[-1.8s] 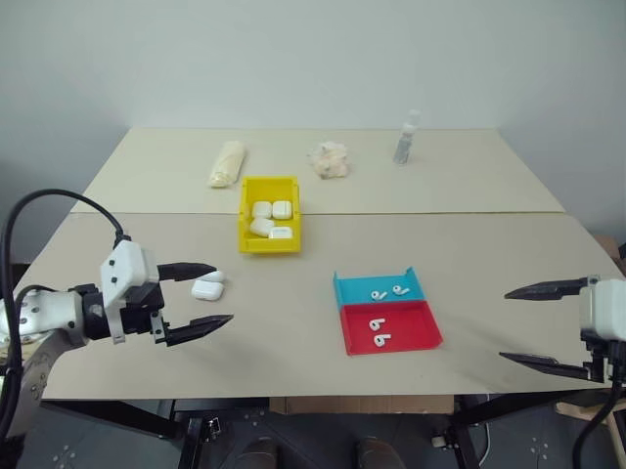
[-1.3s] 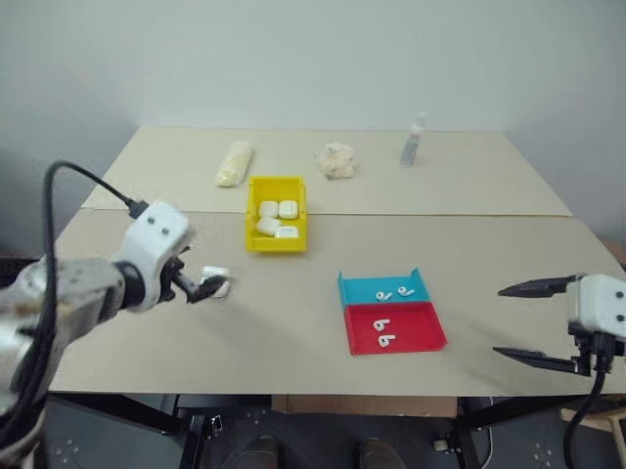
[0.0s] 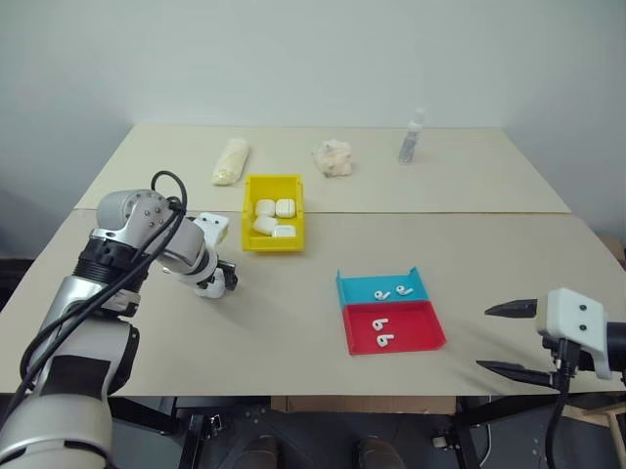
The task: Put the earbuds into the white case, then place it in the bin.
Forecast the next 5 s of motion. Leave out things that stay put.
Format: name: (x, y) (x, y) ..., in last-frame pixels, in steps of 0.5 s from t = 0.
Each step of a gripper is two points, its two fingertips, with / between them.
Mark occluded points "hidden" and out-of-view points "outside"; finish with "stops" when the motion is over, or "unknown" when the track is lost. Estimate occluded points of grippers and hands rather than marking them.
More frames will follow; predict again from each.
white earbud charging case: (210, 285) (210, 285) (210, 285) (210, 285) (206, 281) (238, 238) (304, 245) (310, 266) (306, 272) stops
left gripper: (199, 282)/(228, 285) (200, 283)/(228, 286) (199, 284)/(227, 286) (195, 286)/(225, 288) (192, 281)/(218, 283) (229, 235)/(255, 252) (296, 235)/(323, 263) (304, 253)/(329, 285) (301, 258)/(325, 290) stops
right gripper: (484, 312)/(475, 362) (484, 316)/(474, 365) (486, 317)/(473, 365) (487, 317)/(474, 364) (487, 317)/(474, 363) (490, 284)/(480, 335) (449, 271)/(459, 326) (408, 291)/(423, 334) (387, 312)/(400, 341) (382, 324)/(392, 344) (380, 330)/(387, 345)

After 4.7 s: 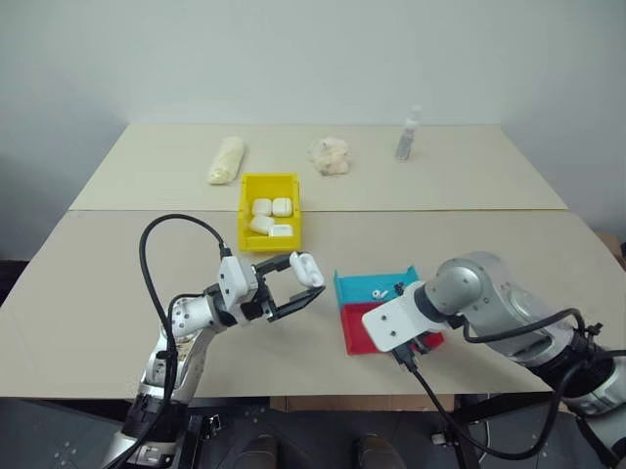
white earbud charging case: (306, 270) (305, 275) (305, 275) (315, 270) (325, 266) (336, 265) (346, 264) (355, 262) (343, 269) (329, 278) (296, 299)
white earbud: hidden hidden hidden hidden (391, 267) (390, 246) (375, 242) (360, 238) (347, 252) (332, 268) (296, 289)
left gripper: (300, 257)/(326, 287) (299, 262)/(324, 291) (299, 262)/(324, 291) (310, 256)/(335, 290) (321, 250)/(345, 289) (332, 248)/(357, 291) (340, 246)/(367, 291) (347, 244)/(376, 290) (337, 252)/(362, 295) (324, 262)/(345, 302) (292, 285)/(312, 318)
right gripper: (380, 327)/(389, 345) (379, 332)/(385, 345) (379, 335)/(382, 344) (383, 298)/(385, 310) (387, 260)/(388, 276) (385, 236)/(384, 254) (370, 232)/(368, 250) (355, 227)/(353, 246) (362, 226)/(360, 253) (372, 224)/(370, 260) (397, 245)/(405, 268)

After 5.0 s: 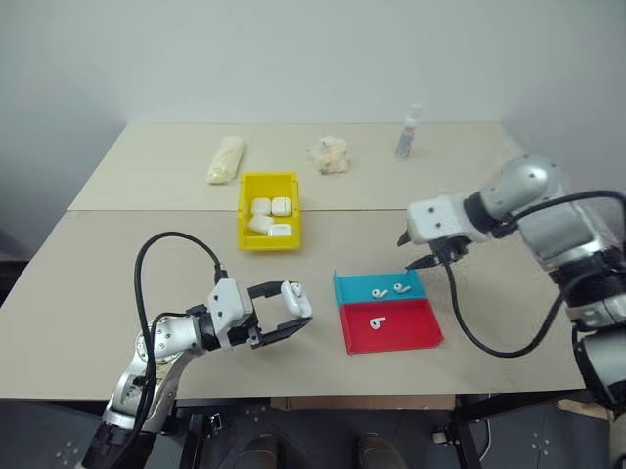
white earbud charging case: (296, 299) (297, 298) (299, 300) (299, 301) (300, 301) (304, 297) (320, 278) (337, 260) (359, 246) (363, 248) (363, 250)
white earbud: (296, 289) (297, 287) (299, 290) (299, 291) (300, 291) (304, 287) (321, 268) (338, 248) (360, 234) (366, 236) (366, 238)
white earbud: (402, 290) (402, 290) (402, 290) (402, 290) hidden hidden hidden (423, 160) (407, 205) (384, 239) (380, 249)
left gripper: (292, 285)/(312, 318) (293, 283)/(314, 316) (294, 285)/(315, 317) (295, 286)/(315, 318) (295, 286)/(316, 318) (299, 282)/(320, 314) (315, 262)/(339, 299) (332, 242)/(357, 283) (353, 228)/(381, 271) (357, 231)/(385, 274) (357, 233)/(384, 277)
right gripper: (397, 245)/(405, 268) (393, 277)/(403, 291) (394, 280)/(402, 292) (394, 283)/(401, 293) (395, 283)/(399, 292) (397, 273)/(400, 282) (407, 221)/(406, 234) (417, 169)/(412, 185) (406, 193)/(399, 211) (385, 228)/(377, 244) (381, 238)/(374, 253)

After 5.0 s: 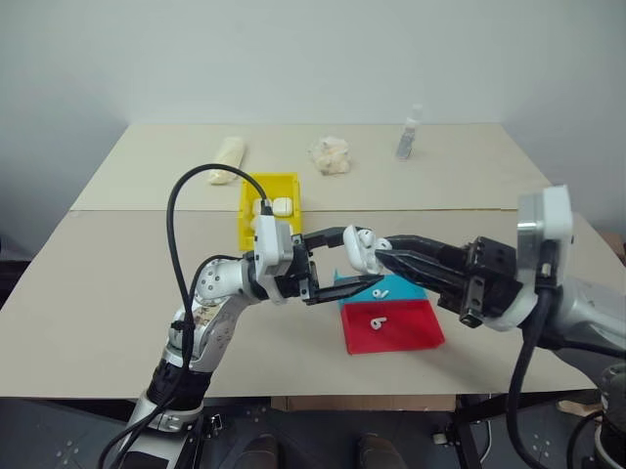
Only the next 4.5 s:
white earbud charging case: (363, 250) (364, 250) (364, 251) (372, 250) (380, 248) (384, 245) (299, 161) (287, 206) (287, 212) (287, 216)
left gripper: (357, 233)/(384, 277) (358, 234)/(386, 277) (358, 234)/(384, 278) (366, 232)/(389, 275) (373, 231)/(393, 272) (379, 228)/(400, 265) (288, 150)/(319, 171) (268, 200)/(298, 200) (261, 232)/(283, 258) (250, 272)/(262, 315)
right gripper: (381, 238)/(374, 253) (379, 243)/(371, 257) (379, 247)/(360, 278) (376, 250)/(363, 271) (373, 252)/(365, 263) (381, 241)/(379, 245) (409, 255)/(407, 258) (407, 264)/(404, 267) (458, 292)/(455, 295) (503, 314)/(499, 318)

